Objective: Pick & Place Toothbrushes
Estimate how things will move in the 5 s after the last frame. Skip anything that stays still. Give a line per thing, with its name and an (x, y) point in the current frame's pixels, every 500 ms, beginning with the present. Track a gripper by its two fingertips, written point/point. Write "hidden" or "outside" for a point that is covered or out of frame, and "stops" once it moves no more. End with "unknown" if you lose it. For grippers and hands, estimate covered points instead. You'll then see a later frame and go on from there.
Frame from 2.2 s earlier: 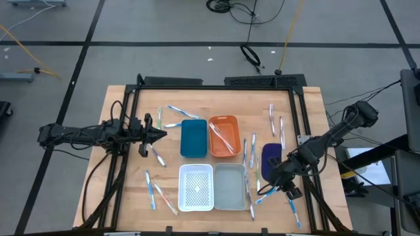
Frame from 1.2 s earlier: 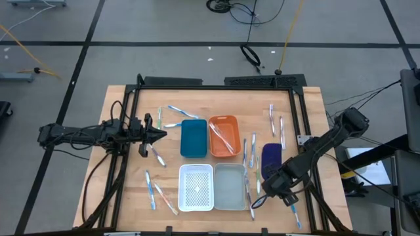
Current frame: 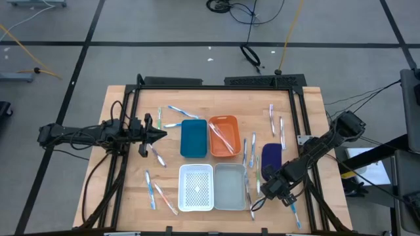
blue and white toothbrush: (271, 191) (271, 191) (270, 190) (271, 189) (265, 188) (257, 186) (246, 176) (224, 143) (206, 135) (193, 131) (193, 132)
robot's right gripper: (277, 195)/(273, 188) (277, 190)/(274, 185) (275, 188)/(275, 188) (275, 190)/(275, 189) (266, 190)/(266, 190) (257, 194)/(257, 194) (245, 176)/(245, 176) (225, 148)/(225, 148) (206, 138)/(206, 137) (192, 132)/(193, 132) (194, 133)/(195, 133)

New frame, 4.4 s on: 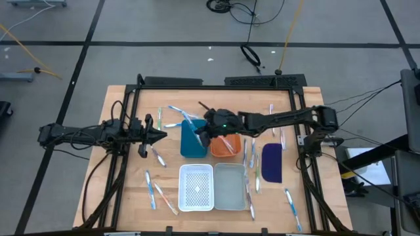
blue and white toothbrush: (193, 130) (193, 132) (194, 133) (194, 134) (194, 136) (194, 136) stops
robot's right gripper: (195, 132)/(195, 132) (194, 134)/(194, 134) (194, 133)/(195, 132) (195, 136)/(196, 135) (194, 138)/(196, 137) (194, 138)/(196, 137) (194, 137)/(195, 136) (194, 137)/(196, 136) (195, 130)/(195, 130) (216, 127)/(216, 127) (240, 142)/(240, 142)

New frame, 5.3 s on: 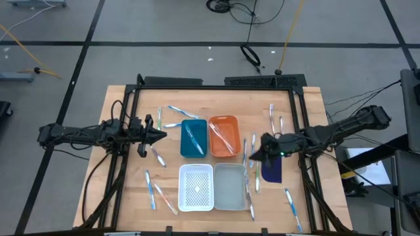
robot's right gripper: (250, 161)/(250, 161) (263, 172)/(263, 172) (260, 162)/(260, 161) (262, 155)/(261, 150) (262, 150)/(259, 143) (260, 146)/(257, 139) (257, 144)/(253, 139) (256, 146)/(251, 141) (256, 146)/(254, 143) (256, 143)/(255, 143) (256, 135)/(255, 134)

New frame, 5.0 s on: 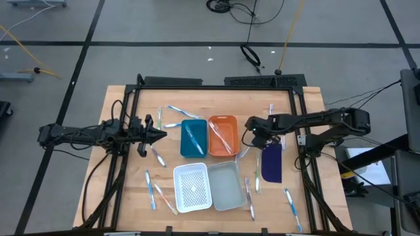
light blue and white toothbrush: (250, 146) (260, 141) (258, 134) (249, 130) (237, 134) (227, 134) (217, 134) (212, 132) (209, 128) stops
robot's left gripper: (167, 134)/(167, 134) (167, 132)/(167, 133) (166, 131)/(166, 132) (168, 131)/(168, 132) (170, 133)/(170, 134) (167, 129)/(167, 129) (163, 125)/(163, 126) (167, 127)/(167, 127) (194, 126)/(191, 135) (213, 127)/(211, 140) (218, 131)/(216, 140)
robot's right gripper: (256, 135)/(255, 134) (266, 132)/(265, 132) (267, 129)/(266, 128) (255, 127)/(255, 126) (242, 146)/(242, 145) (236, 148)/(236, 147) (219, 146)/(219, 145) (210, 144)/(210, 143) (210, 140)/(210, 139) stops

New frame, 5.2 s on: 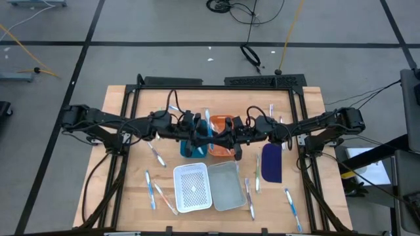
light blue and white toothbrush: (209, 130) (209, 131) (199, 128) (191, 128) (190, 134) (191, 134) (192, 134) stops
robot's left gripper: (217, 135)/(216, 140) (216, 138)/(216, 138) (204, 132)/(205, 132) (197, 131)/(197, 131) (195, 135)/(195, 135) (194, 132)/(195, 133) (195, 135)/(195, 135) (196, 135)/(196, 135) (195, 136)/(195, 136) (195, 138)/(195, 138) (193, 139)/(194, 140)

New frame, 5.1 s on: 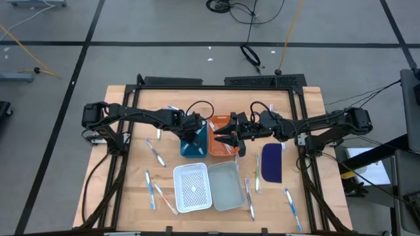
robot's left gripper: (193, 139)/(194, 140) (191, 137)/(197, 141) (188, 131)/(194, 136) (171, 139)/(172, 139) (153, 164)/(153, 165) (143, 173)/(143, 173) (141, 177)/(140, 178) (148, 174)/(143, 180) (150, 175)/(144, 182) (151, 176)/(146, 184) (150, 181)/(147, 185)

